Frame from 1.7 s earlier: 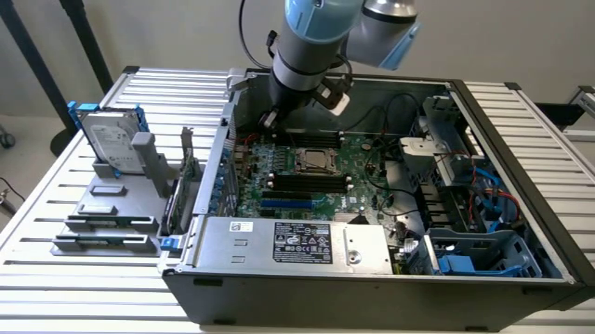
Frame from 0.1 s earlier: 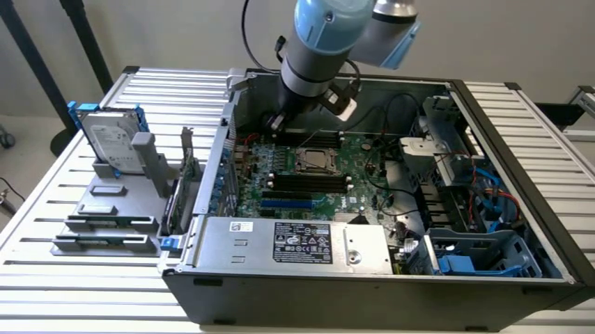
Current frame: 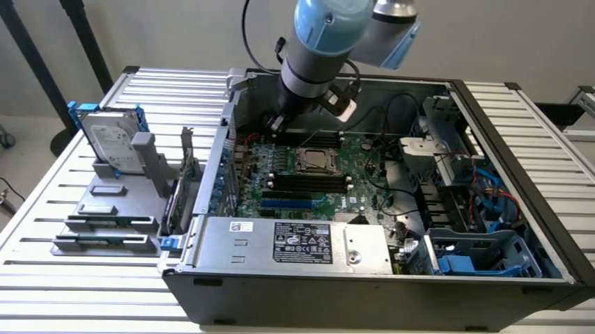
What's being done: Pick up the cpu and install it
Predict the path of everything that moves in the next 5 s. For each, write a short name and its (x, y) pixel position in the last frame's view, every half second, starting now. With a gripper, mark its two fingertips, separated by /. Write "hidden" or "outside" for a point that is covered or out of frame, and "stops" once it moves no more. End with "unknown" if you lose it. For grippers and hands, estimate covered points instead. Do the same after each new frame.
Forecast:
gripper: (286, 127)/(286, 127) (287, 129)/(288, 129) (290, 131)/(290, 130) (292, 133)/(292, 132) (294, 135)/(294, 135) (295, 137)/(295, 137) stops

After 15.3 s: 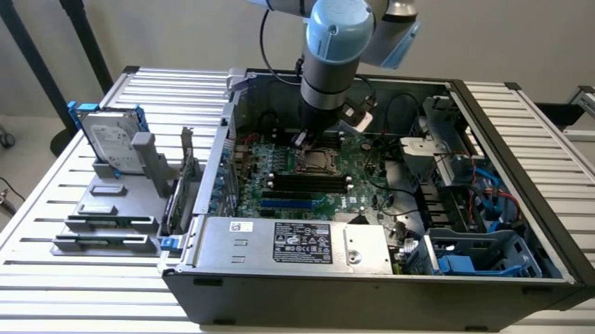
gripper: (311, 149)/(312, 148) (314, 149)/(314, 149) (317, 149)/(317, 149) (320, 149)/(320, 149) (322, 150)/(323, 149) (323, 149)/(323, 149) (323, 149)/(323, 148) (323, 150)/(324, 149) (324, 150)/(324, 150) (323, 151)/(324, 151) (319, 152)/(319, 152)

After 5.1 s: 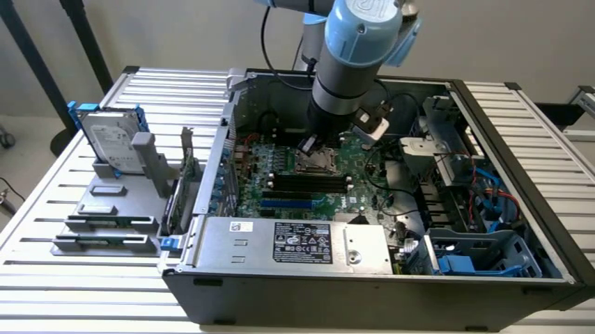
gripper: (317, 153)/(318, 153) (312, 154)/(313, 154) (310, 155)/(310, 155) (309, 156)/(309, 156) (308, 156)/(308, 156) (307, 158)/(307, 158) (305, 161)/(305, 161) (301, 161)/(302, 161) stops

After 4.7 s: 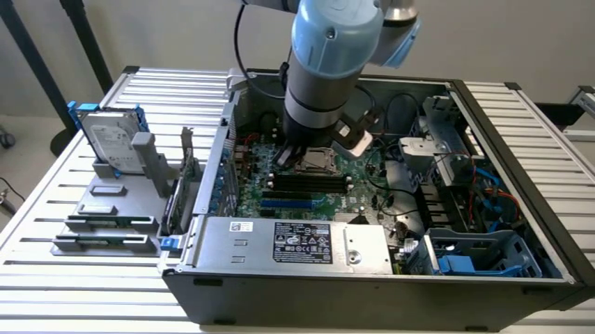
gripper: (298, 162)/(299, 161) (297, 163)/(298, 163) (296, 165)/(296, 165) (295, 167)/(295, 167) (294, 169)/(294, 169) stops

